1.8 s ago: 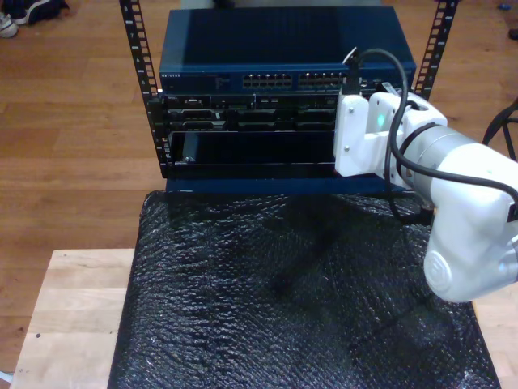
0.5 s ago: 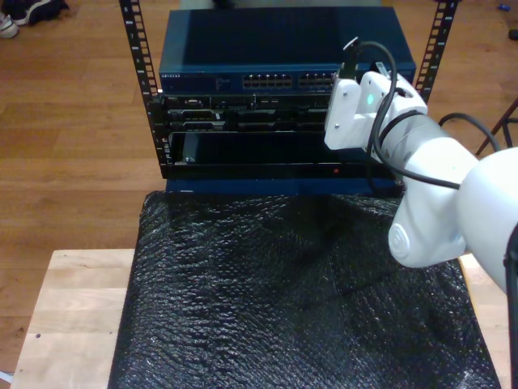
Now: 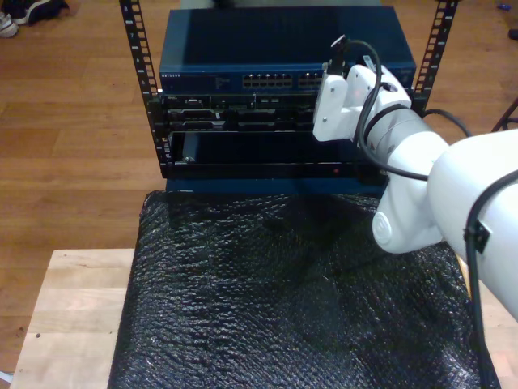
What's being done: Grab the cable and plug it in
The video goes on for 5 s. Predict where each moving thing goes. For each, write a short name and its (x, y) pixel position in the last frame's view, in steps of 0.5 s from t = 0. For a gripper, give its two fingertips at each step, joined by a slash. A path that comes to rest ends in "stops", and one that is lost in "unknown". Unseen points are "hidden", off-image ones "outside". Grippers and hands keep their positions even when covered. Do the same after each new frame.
yellow ethernet cable: (413, 196) (421, 203) (421, 211) (422, 214) (423, 217) (423, 218) (423, 218) (425, 214) stops
robot's right gripper: (342, 75)/(343, 69) (358, 71)/(359, 66) (355, 84)/(356, 79) (354, 94)/(355, 89) (357, 94)/(357, 89) (356, 97)/(356, 92) (354, 96)/(356, 91) (358, 93)/(359, 89) (351, 94)/(352, 89) (352, 92)/(353, 87) (355, 92)/(356, 88)

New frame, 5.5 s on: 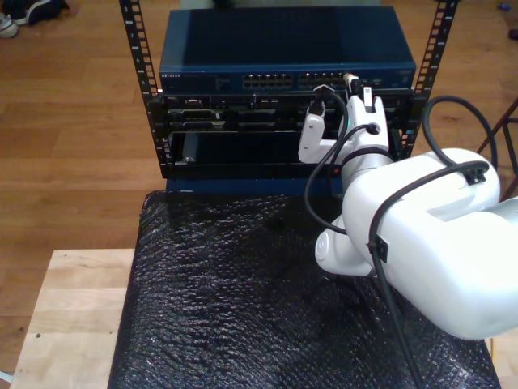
robot's right gripper: (356, 90)/(358, 86) (355, 91)/(356, 86) (354, 91)/(355, 87) (353, 91)/(355, 86) (347, 85)/(348, 81) (347, 88)/(348, 84) (351, 90)/(352, 86) (351, 87)/(352, 83) (351, 84)/(352, 80) (354, 90)/(356, 80) (354, 104)/(358, 85)

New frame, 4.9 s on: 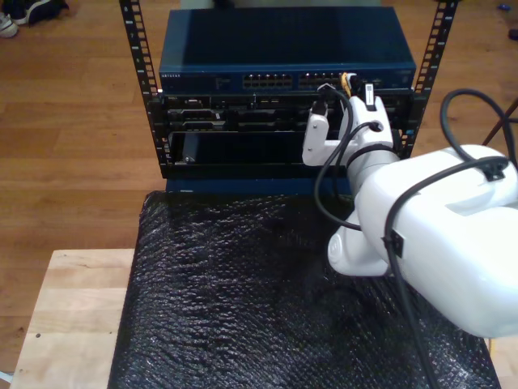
robot's right gripper: (352, 103)/(356, 85) (351, 124)/(356, 99) (386, 117)/(391, 85) (478, 131)/(479, 89) outside outside outside outside outside outside outside

